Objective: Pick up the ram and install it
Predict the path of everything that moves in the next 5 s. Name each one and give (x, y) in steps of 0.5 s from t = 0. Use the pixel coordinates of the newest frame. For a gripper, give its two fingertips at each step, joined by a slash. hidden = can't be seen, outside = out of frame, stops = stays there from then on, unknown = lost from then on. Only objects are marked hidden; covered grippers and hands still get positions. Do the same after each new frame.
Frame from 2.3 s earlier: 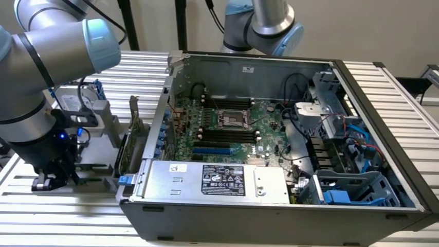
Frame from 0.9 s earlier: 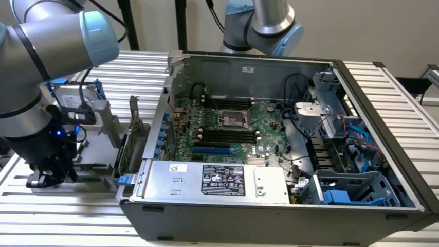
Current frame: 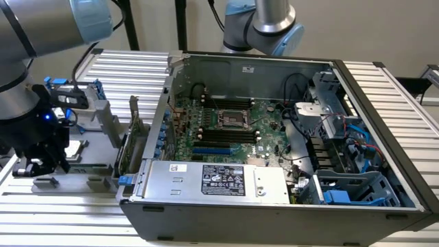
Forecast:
green RAM module: (52, 169) (50, 163) (48, 157) (46, 151) (48, 145) (53, 139) (61, 134) (70, 128) (78, 123) (86, 117) (97, 114)
gripper: (64, 170)/(63, 172) (59, 164)/(59, 165) (55, 157)/(54, 159) (54, 151)/(53, 152) (56, 145)/(54, 147) (60, 140)/(59, 141) (67, 134)/(66, 136) (75, 129)/(74, 131) (82, 123)/(81, 125) (90, 118)/(89, 119) (101, 113)/(100, 115)

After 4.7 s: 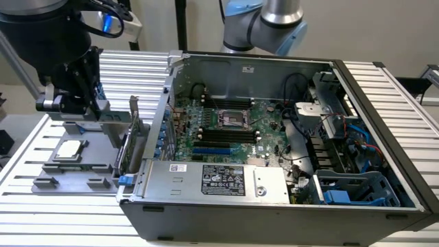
green RAM module: (89, 115) (102, 114) (116, 112) (131, 112) (145, 111) (160, 109) (174, 107) (185, 104) (196, 102) (206, 98) (215, 96)
gripper: (94, 115)/(93, 117) (107, 113)/(106, 115) (121, 112)/(120, 113) (135, 111)/(135, 113) (150, 110)/(149, 112) (164, 109)/(164, 111) (177, 107)/(176, 109) (189, 104)/(188, 106) (199, 101)/(199, 103) (209, 98)/(209, 99) (218, 95)/(218, 96)

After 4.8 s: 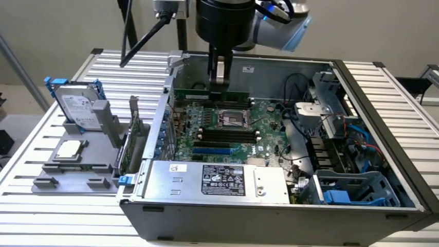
green RAM module: (211, 96) (220, 96) (229, 96) (234, 96) (235, 96) (235, 96) (236, 95) (235, 94) stops
gripper: (214, 96)/(214, 97) (223, 94)/(223, 95) (232, 95)/(233, 97) (238, 96)/(238, 97) (239, 96)/(239, 97) (239, 96)/(239, 97) (239, 96)/(239, 97) (239, 96)/(239, 97) (237, 94)/(238, 96) (236, 92)/(236, 93) (235, 91)/(235, 92)

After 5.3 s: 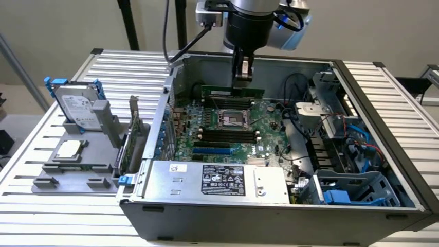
green RAM module: (233, 92) (232, 95) (232, 99) (232, 102) (231, 105) (231, 107) (231, 111) (231, 115) (231, 119) (231, 122) (231, 126)
gripper: (235, 92)/(235, 93) (235, 95)/(235, 96) (234, 98)/(234, 99) (234, 102)/(234, 103) (233, 105)/(233, 106) (233, 108)/(233, 110) (233, 112)/(233, 113) (233, 116)/(233, 117) (233, 120)/(233, 121) (233, 123)/(233, 124) (232, 126)/(233, 127)

